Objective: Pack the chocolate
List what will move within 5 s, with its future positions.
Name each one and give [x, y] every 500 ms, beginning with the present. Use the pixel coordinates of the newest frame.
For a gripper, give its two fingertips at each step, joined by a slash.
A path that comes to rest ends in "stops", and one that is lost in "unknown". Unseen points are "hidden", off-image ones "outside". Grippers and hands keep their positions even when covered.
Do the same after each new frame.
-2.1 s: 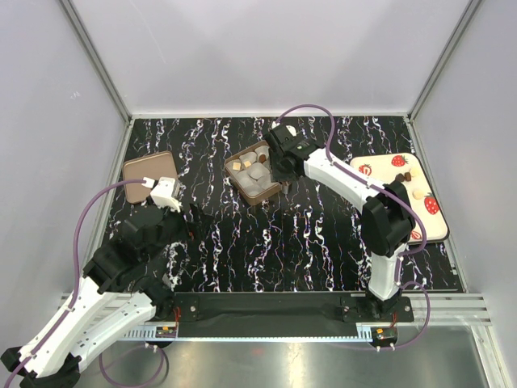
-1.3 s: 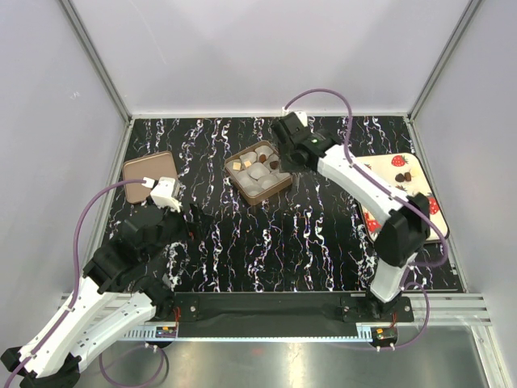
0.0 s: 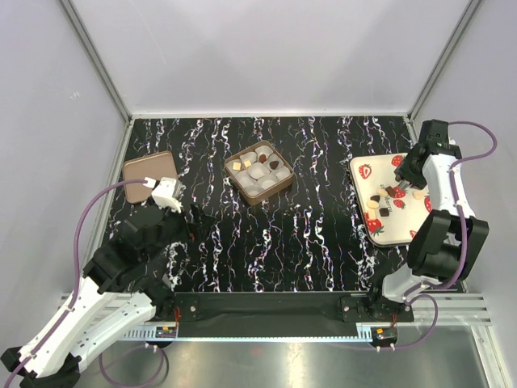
metal tongs: [406, 178] [406, 181] [406, 182] [407, 177] [408, 173] [410, 170] [348, 156] [277, 174] [271, 176] [275, 173] [317, 173]
white oval chocolate: hidden hidden hidden hidden hidden hidden [340, 136] [262, 160] [258, 167] [260, 171] [260, 171]
robot's right gripper: [401, 178]/[412, 186] [400, 181]/[410, 189] [397, 183]/[403, 187] [398, 180]/[408, 187] [401, 176]/[408, 181] [402, 173]/[408, 177] [349, 159]/[356, 161] [272, 178]/[279, 178] [268, 183]/[276, 183] [265, 176]/[275, 175] [312, 171]/[322, 172]

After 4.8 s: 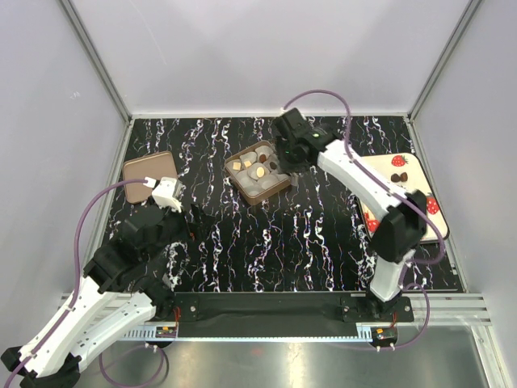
metal tongs: [284, 168] [384, 183] [397, 183] [403, 178] [403, 179] [402, 181] [392, 169] [333, 162] [283, 178] [259, 185] [257, 186]
brown oval chocolate: [404, 176] hidden hidden hidden hidden hidden hidden hidden [246, 173] [245, 175] [242, 178]
robot's right gripper: [282, 171]/[293, 171] [375, 184]/[387, 189] [390, 188]/[400, 194] [398, 178]/[407, 185] [395, 179]/[404, 185] [398, 183]/[405, 188] [397, 179]/[403, 183] [317, 163]/[323, 164] [261, 188]/[267, 187] [256, 190]/[262, 189] [254, 191]/[263, 189]

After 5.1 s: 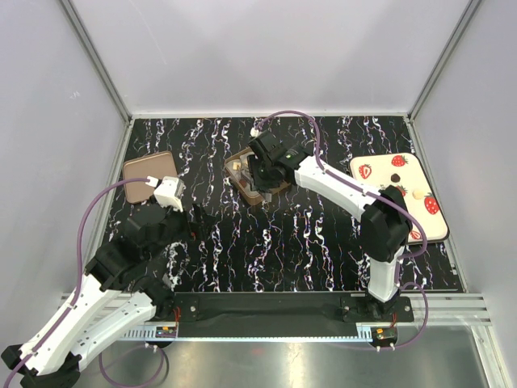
metal tongs: [256, 186] [277, 174] [372, 179] [392, 183] [394, 183] [393, 185] [393, 186] [392, 188] [386, 184] [361, 172] [303, 174]
dark round chocolate: [395, 178] [395, 178] hidden hidden hidden hidden hidden hidden hidden hidden [293, 156]
robot's right gripper: [253, 188]/[262, 187] [272, 175]/[282, 174] [370, 179]/[381, 184] [386, 186]/[396, 192] [386, 183]/[396, 190] [389, 184]/[398, 190] [387, 185]/[397, 192] [386, 187]/[395, 194] [385, 189]/[392, 194] [355, 170]/[362, 173] [292, 183]/[299, 183]

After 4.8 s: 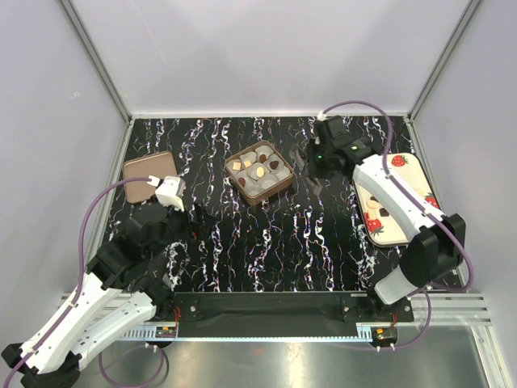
metal tongs: [307, 171] [294, 181] [291, 184] [292, 185] [315, 171] [377, 182] [402, 190] [408, 195] [412, 199] [403, 197] [352, 170]
dark round chocolate: [297, 152] [283, 164] [280, 170] [280, 175] stops
white round chocolate: [418, 193] [418, 193] [418, 193] [418, 193] hidden hidden hidden hidden hidden hidden [348, 152]
robot's right gripper: [304, 174]/[312, 175] [289, 187]/[297, 187] [289, 188]/[296, 188] [289, 189]/[299, 189] [311, 172]/[322, 173] [373, 185]/[384, 190] [401, 195]/[411, 202] [404, 196]/[415, 206] [403, 199]/[412, 208] [402, 200]/[409, 206] [341, 170]/[348, 173]

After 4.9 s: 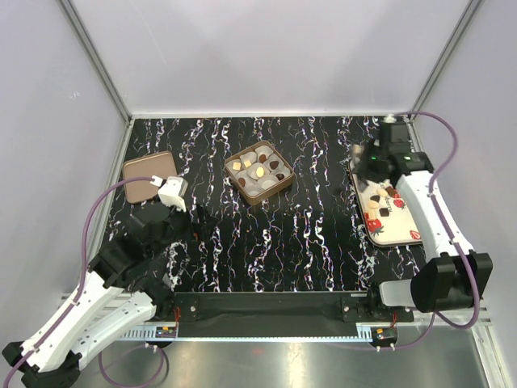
metal tongs: [359, 168] [300, 184] [276, 191] [278, 192] [312, 188] [374, 186] [385, 196] [388, 199] [391, 195] [393, 193] [390, 197]
white round chocolate: [356, 150] [290, 168] [265, 177] [266, 181] stops
robot's right gripper: [355, 171]/[362, 175] [279, 185]/[287, 185] [274, 196]/[281, 195] [274, 195]/[284, 195] [283, 189]/[294, 188] [365, 187]/[376, 191] [378, 199]/[390, 206] [379, 200]/[391, 207] [383, 194]/[395, 202] stops

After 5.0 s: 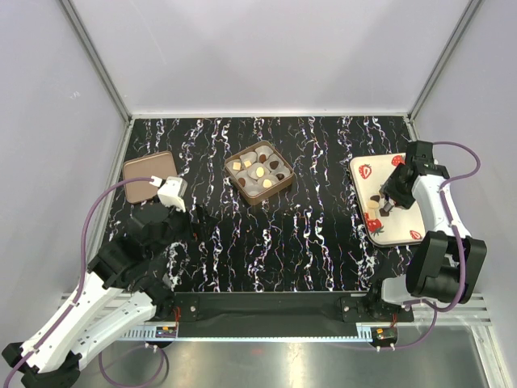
metal tongs: [390, 197] [389, 196] [371, 181] [298, 187] [263, 196] [263, 197] [274, 194] [300, 184] [313, 191] [317, 208] [317, 219]
brown square chocolate: hidden hidden [369, 169] [289, 175] [251, 184] [253, 190] stops
robot's right gripper: [384, 197]/[396, 205] [383, 197]/[392, 202] [371, 180]/[379, 185] [285, 179]/[294, 179] [260, 201]/[268, 200] [261, 202]/[271, 201] [260, 200]/[272, 199] [281, 185]/[295, 183] [319, 202]/[332, 202] [312, 211]/[327, 211] [314, 227]/[334, 226]

